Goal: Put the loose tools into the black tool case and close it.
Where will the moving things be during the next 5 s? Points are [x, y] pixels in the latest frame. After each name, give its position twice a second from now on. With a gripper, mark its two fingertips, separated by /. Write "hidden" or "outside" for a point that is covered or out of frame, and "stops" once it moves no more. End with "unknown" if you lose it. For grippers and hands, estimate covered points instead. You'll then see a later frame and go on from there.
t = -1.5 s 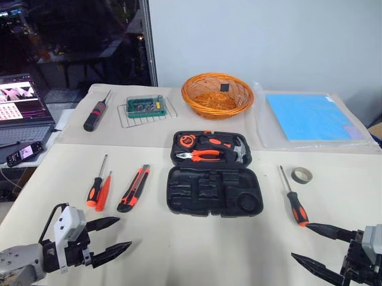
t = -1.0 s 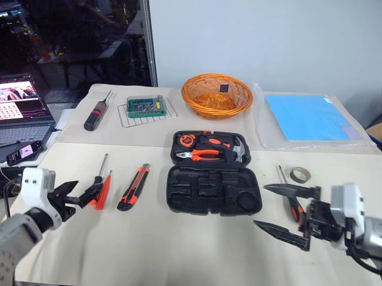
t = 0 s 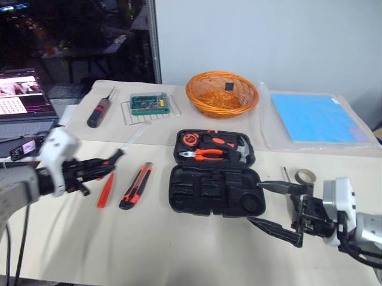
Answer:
black and orange screwdriver: [120, 152] [158, 160] [196, 169] [204, 171] [204, 171] [204, 171] [204, 171] [199, 170] stops
black and orange screwdriver: [297, 199] [297, 199] [298, 200] [297, 199] [297, 199] [297, 198] [297, 198] [255, 156] [225, 178] [222, 178] [220, 180]
left gripper: [110, 161]/[115, 167] [147, 164]/[150, 170] [185, 167]/[186, 172] [196, 168]/[197, 178] [204, 168]/[205, 186] [211, 169]/[213, 194] [208, 172]/[211, 198] [173, 174]/[176, 199] [160, 177]/[165, 203] stops
right gripper: [257, 184]/[247, 218] [273, 190]/[258, 222] [290, 196]/[269, 225] [298, 198]/[276, 222] [307, 200]/[284, 217] [316, 202]/[292, 212] [310, 208]/[298, 210] [273, 160]/[267, 170] [240, 175]/[239, 182] [231, 174]/[230, 180] [221, 175]/[220, 179]

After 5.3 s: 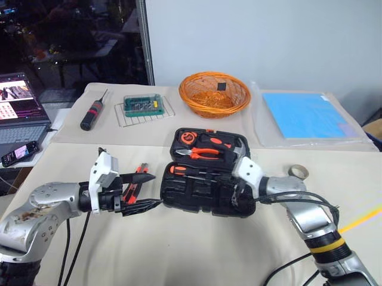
red voltage tester pen: hidden [106, 190] [109, 186] [153, 175] [188, 175] [195, 183] [191, 184] [191, 184] [191, 184] [192, 184] [194, 185]
orange and black utility knife: [133, 188] [134, 187] [136, 186] [137, 186] [136, 186] [133, 187] [133, 188] [135, 186] [136, 187] [137, 186] [159, 186]
roll of black tape: [298, 173] hidden hidden [307, 176] [305, 175] [302, 174] [301, 173] [303, 175] [301, 174] [303, 176] [306, 177]
left gripper: [156, 177]/[163, 201] [115, 190]/[126, 193] [104, 191]/[112, 191] [143, 176]/[146, 182] [175, 172]/[176, 180] [184, 179]/[185, 185] [181, 178]/[182, 188] [190, 175]/[191, 181] [192, 174]/[193, 177] [155, 180]/[167, 181] [149, 185]/[163, 189]
right gripper: [215, 176]/[214, 180] [224, 171]/[222, 197] [229, 171]/[226, 207] [250, 179]/[242, 214] [266, 185]/[252, 220] [269, 189]/[253, 223] [269, 188]/[252, 222] [267, 187]/[251, 221] [262, 187]/[247, 221] [253, 183]/[242, 219] [256, 183]/[247, 219]

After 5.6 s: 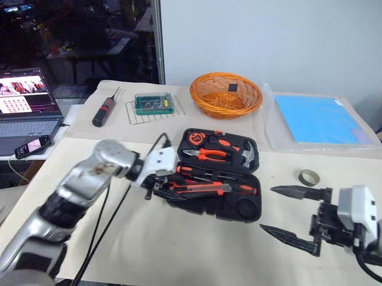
orange and black utility knife: [198, 189] [201, 196] [198, 201] [198, 203] [199, 205] [199, 205] [199, 204] [201, 204] [204, 205] [207, 206] [207, 207]
left gripper: [181, 185]/[185, 199] [184, 190]/[187, 204] [183, 194]/[184, 209] [180, 187]/[181, 193] [189, 192]/[189, 196] [187, 179]/[187, 183] [178, 186]/[178, 189] [177, 195]/[176, 199] [182, 196]/[181, 199] [183, 193]/[182, 196] [196, 199]/[196, 202]
right gripper: [270, 189]/[260, 225] [283, 191]/[272, 228] [290, 191]/[279, 229] [286, 190]/[275, 227] [283, 191]/[273, 228] [282, 193]/[271, 230] [279, 196]/[268, 232] [278, 198]/[267, 235] [279, 199]/[267, 235] [280, 198]/[267, 234] [292, 191]/[274, 220]

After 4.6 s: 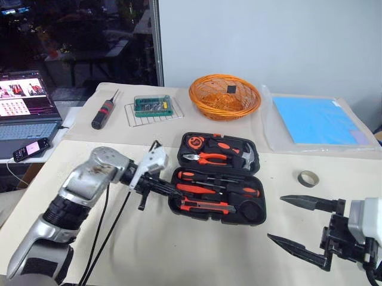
black tool case: [217, 179] [217, 179] [215, 179] [215, 178] [215, 178] [215, 178] [215, 178] [214, 179] [212, 179] [212, 179] [206, 158]
black and orange screwdriver: [207, 178] [207, 178] [205, 177] [205, 177] [205, 177] [204, 176] [204, 177] [203, 178] [201, 179] [201, 179] [195, 163]
black and orange screwdriver: [228, 188] [228, 188] [227, 187] [227, 187] [227, 187] [226, 187] [226, 187] [225, 189] [224, 190] [224, 190] [216, 172]
red voltage tester pen: [199, 189] [199, 189] [196, 189] [196, 189] [196, 189] [196, 188] [195, 189] [194, 190] [192, 191] [192, 191] [186, 173]
orange and black utility knife: [207, 206] [207, 207] [205, 206] [205, 206] [205, 206] [205, 204] [204, 205] [203, 207] [201, 208] [200, 208] [195, 188]
roll of black tape: [308, 179] [307, 178] [306, 176] [303, 176] [286, 181] [253, 196] [249, 208] [248, 213] [246, 214] [245, 215] [236, 191]
left gripper: [183, 192]/[182, 195] [200, 200]/[199, 204] [217, 170]/[221, 191] [210, 169]/[214, 192] [200, 173]/[204, 198] [184, 187]/[187, 213] [181, 188]/[181, 213] [179, 167]/[181, 183] [182, 144]/[182, 148] [180, 144]/[180, 148] [172, 127]/[172, 131]
right gripper: [280, 198]/[267, 234] [295, 189]/[276, 217] [326, 183]/[301, 195] [306, 174]/[294, 183] [284, 179]/[278, 185] [252, 198]/[247, 205] [248, 203]/[243, 213] [246, 188]/[243, 204] [246, 157]/[246, 160] [252, 153]/[252, 157] [247, 133]/[248, 139]

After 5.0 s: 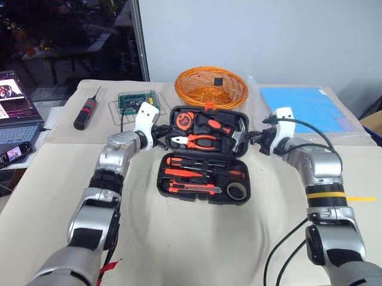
black tool case: [206, 158] [207, 171] [203, 188] [201, 174] [201, 158] [198, 155] [198, 156] [196, 155] [193, 154] stops
black and orange screwdriver: [216, 172] [215, 179] hidden hidden hidden hidden hidden hidden hidden hidden hidden
roll of black tape: [236, 191] [233, 202] hidden hidden hidden hidden hidden hidden hidden hidden hidden
left gripper: [172, 127]/[172, 131] [165, 142]/[164, 147] [147, 171]/[147, 178] [169, 185]/[169, 189] [190, 170]/[189, 174] [191, 169]/[194, 183] [189, 170]/[191, 185] [187, 170]/[190, 184] stops
right gripper: [247, 133]/[248, 139] [261, 161]/[260, 166] [259, 229]/[258, 233] [228, 197]/[226, 201] [244, 173]/[241, 176] [225, 171]/[210, 181] [220, 175]/[208, 180] [217, 174]/[207, 179] [214, 170]/[204, 175] [212, 167]/[203, 172] [217, 169]/[207, 175]

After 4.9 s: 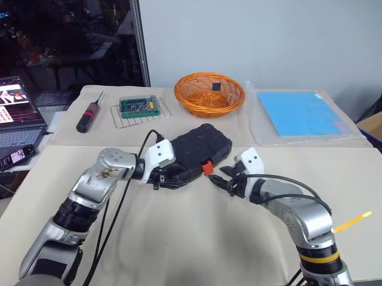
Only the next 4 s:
black tool case: [192, 155] [190, 154] [190, 155] [189, 158] [186, 160] [184, 162] [183, 160] [184, 156] [184, 155]
left gripper: [186, 169]/[188, 183] [183, 167]/[186, 181] [183, 167]/[186, 182] [181, 169]/[183, 184] [179, 171]/[181, 185] [177, 173]/[179, 187] [178, 171]/[180, 185] [179, 168]/[182, 181] [177, 165]/[182, 178]
right gripper: [220, 169]/[208, 176] [207, 170]/[204, 173] [211, 166]/[209, 169] [203, 160]/[201, 163] [200, 162]/[199, 165] [198, 164]/[196, 167] [197, 163]/[195, 166] [197, 161]/[195, 165] [207, 159]/[205, 163]

